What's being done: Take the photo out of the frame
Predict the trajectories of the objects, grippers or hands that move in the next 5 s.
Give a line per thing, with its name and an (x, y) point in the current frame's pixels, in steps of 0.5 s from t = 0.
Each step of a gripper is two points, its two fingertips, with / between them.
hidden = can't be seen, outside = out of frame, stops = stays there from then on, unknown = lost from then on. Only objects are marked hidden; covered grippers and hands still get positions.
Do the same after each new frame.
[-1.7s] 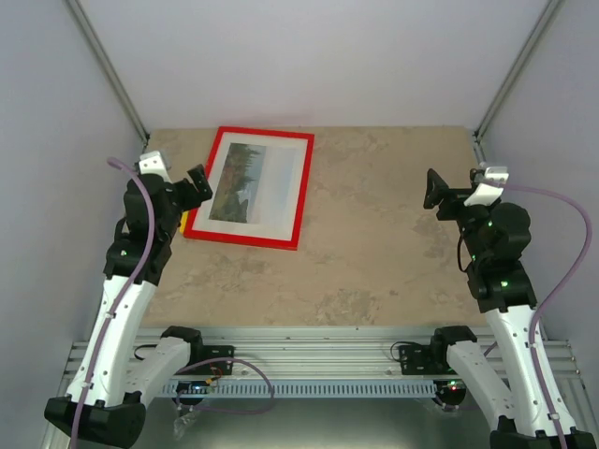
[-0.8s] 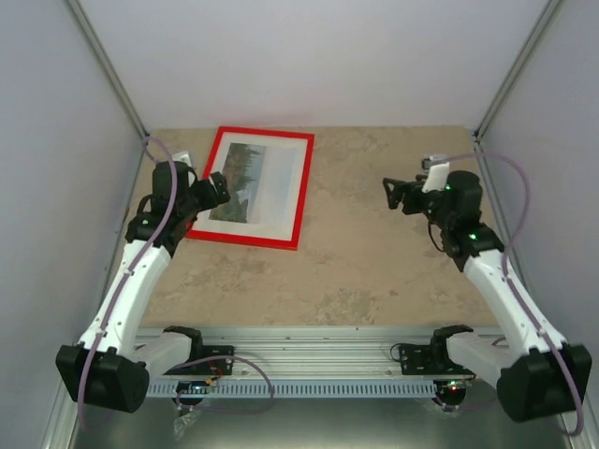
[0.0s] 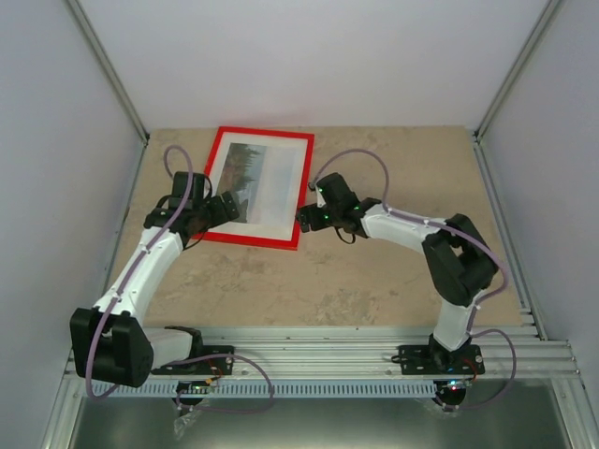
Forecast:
red picture frame with photo: (254, 186) (262, 188) (271, 189) (279, 190) (283, 190) (283, 190) (284, 191) (287, 195) (291, 199) (293, 202) (297, 201)
robot's left gripper: (204, 218)/(235, 205) (205, 222)/(237, 210) (206, 222)/(238, 210) (211, 225)/(242, 214) (216, 233)/(245, 222) (224, 222)/(241, 216) (233, 221)/(239, 219) (240, 226)/(246, 224) stops
robot's right gripper: (297, 217)/(324, 211) (290, 230)/(317, 222) (304, 229)/(332, 220) (349, 223)/(379, 217) (362, 214)/(392, 209) (332, 225)/(359, 215) (312, 239)/(337, 221) (299, 266)/(316, 238) (293, 276)/(304, 245) (291, 259)/(298, 239) (294, 251)/(295, 244)

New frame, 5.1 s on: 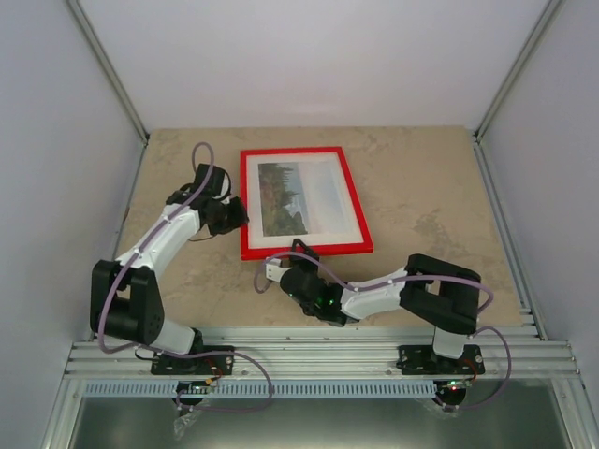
red picture frame with photo: (299, 200) (301, 187) (309, 172) (324, 167) (324, 184) (320, 198) (316, 206) (314, 210) (313, 209) (314, 211) (320, 218)
robot's left gripper: (240, 222)/(246, 219) (211, 189)/(227, 174) (200, 184)/(220, 163) (223, 210)/(236, 187) (253, 234)/(263, 210) (267, 242)/(272, 219) (273, 233)/(272, 225) (274, 232)/(274, 227) (275, 230)/(275, 225) (276, 226)/(278, 221) (279, 231)/(282, 227)
robot's right gripper: (296, 246)/(296, 242) (299, 232)/(302, 226) (315, 206)/(322, 201) (351, 195)/(359, 194) (355, 210)/(359, 213) (356, 223)/(359, 227) (352, 227)/(354, 232) (357, 228)/(364, 246) (374, 224)/(393, 246) (374, 203)/(403, 211) (361, 216)/(388, 219)

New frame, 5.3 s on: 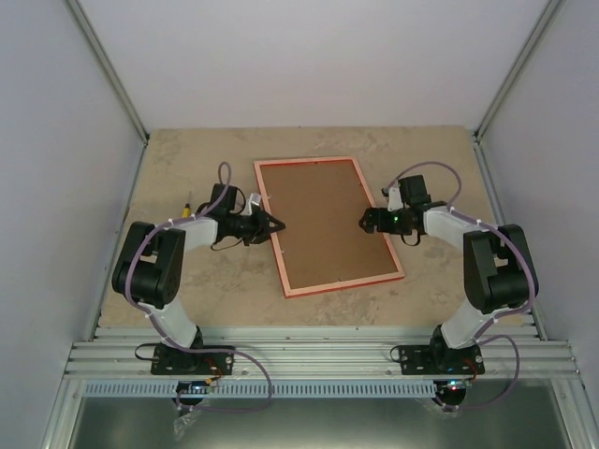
yellow-handled screwdriver: (185, 215) (185, 215) (185, 215) (185, 215) (185, 215) (185, 215) (188, 215) (193, 214) (213, 212) (253, 206) (277, 205)
robot's left gripper: (280, 232)/(284, 228) (270, 242)/(280, 234) (263, 237)/(280, 227) (241, 238)/(265, 228) (182, 220)/(207, 205) (173, 216)/(193, 206) (180, 215)/(190, 211) (190, 216)/(194, 214) (208, 211)/(212, 207) (252, 199)/(255, 195) (277, 201)/(279, 197)
robot's right gripper: (361, 223)/(387, 226) (358, 235)/(383, 237) (359, 245)/(384, 248) (365, 250)/(391, 254) (373, 239)/(401, 240) (373, 237)/(402, 237) (373, 237)/(402, 237) (372, 233)/(400, 232) (355, 227)/(382, 222) (322, 227)/(347, 215) (294, 223)/(317, 207)

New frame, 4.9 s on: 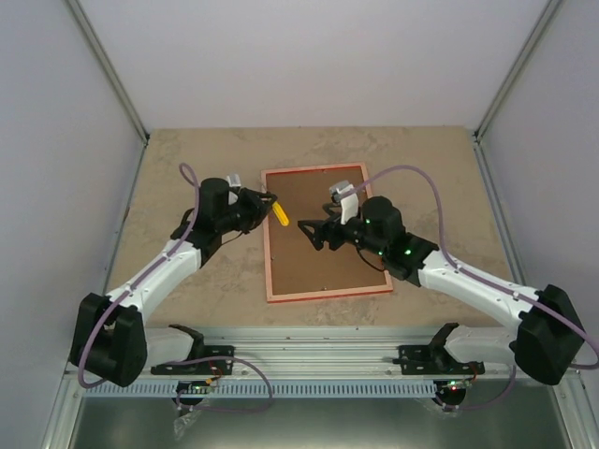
yellow-handled screwdriver: (275, 206) (285, 201) (286, 202) (286, 203) (285, 204) (293, 206) (307, 216) (303, 235) (297, 245) (291, 255) (287, 254)
robot's left gripper: (273, 201)/(275, 197) (285, 200)/(287, 196) (287, 203)/(288, 199) (287, 205)/(287, 200) (286, 205)/(286, 200) (279, 216)/(282, 200) (255, 224)/(271, 207) (249, 240)/(271, 231) (255, 240)/(272, 236) (257, 237)/(273, 234) (261, 239)/(270, 237)
robot's right gripper: (299, 223)/(323, 207) (287, 220)/(303, 207) (287, 212)/(296, 205) (285, 211)/(293, 206) (288, 209)/(293, 206) (300, 212)/(305, 209) (314, 223)/(319, 219) (311, 242)/(314, 237) (304, 258)/(306, 253) (299, 259)/(302, 254) (293, 255)/(295, 251)

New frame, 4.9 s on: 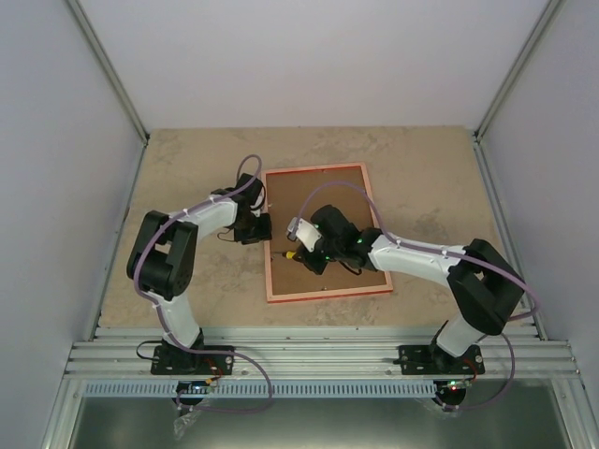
red picture frame with photo: (322, 230) (322, 230) (322, 230) (322, 230) (322, 231) (322, 231) (322, 231) (324, 233) (326, 238) stops
yellow-handled screwdriver: (287, 254) (286, 252) (286, 252) (286, 254) (285, 256) (288, 257) (294, 253) (301, 238) (302, 222) (298, 214) (291, 211)
robot's right gripper: (294, 257)/(297, 253) (293, 254)/(296, 250) (295, 255)/(297, 250) (292, 258)/(294, 253) (290, 259)/(292, 254) (295, 260)/(297, 255) (300, 260)/(302, 255) (307, 239)/(311, 235) (306, 228)/(310, 224) (302, 216)/(306, 213) (295, 214)/(298, 211)

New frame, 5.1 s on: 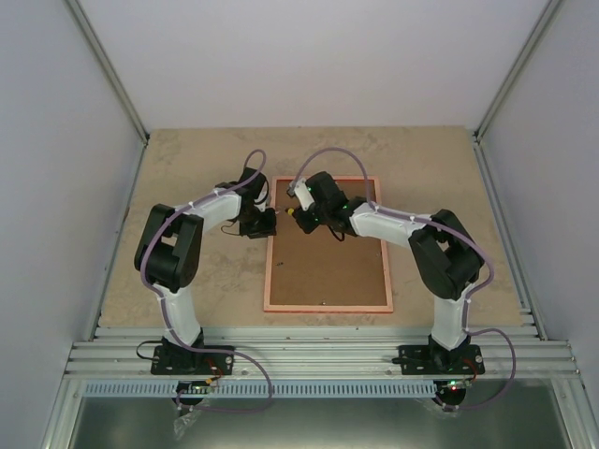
red picture frame with photo: (327, 241) (327, 241) (327, 241) (327, 241) (327, 241) (327, 241) (327, 241) (325, 240) (322, 237) (318, 234) (314, 233)
yellow-handled screwdriver: (290, 211) (287, 211) (288, 211) (289, 212) (287, 213) (287, 215) (289, 218) (296, 217) (308, 211) (319, 205) (319, 204)
robot's left gripper: (267, 235)/(274, 233) (269, 234)/(274, 233) (269, 234)/(274, 233) (269, 234)/(274, 233) (269, 234)/(274, 233) (268, 235)/(273, 234) (268, 235)/(273, 234) (268, 235)/(273, 234) (268, 235)/(273, 234) (260, 236)/(265, 234) (256, 255)/(261, 250)
robot's right gripper: (294, 214)/(298, 211) (292, 214)/(295, 211) (292, 213)/(296, 210) (293, 214)/(297, 211) (291, 216)/(295, 212) (291, 218)/(295, 215) (292, 221)/(296, 217) (299, 223)/(302, 219) (307, 222)/(312, 219) (324, 210)/(329, 207) (325, 209)/(329, 207)

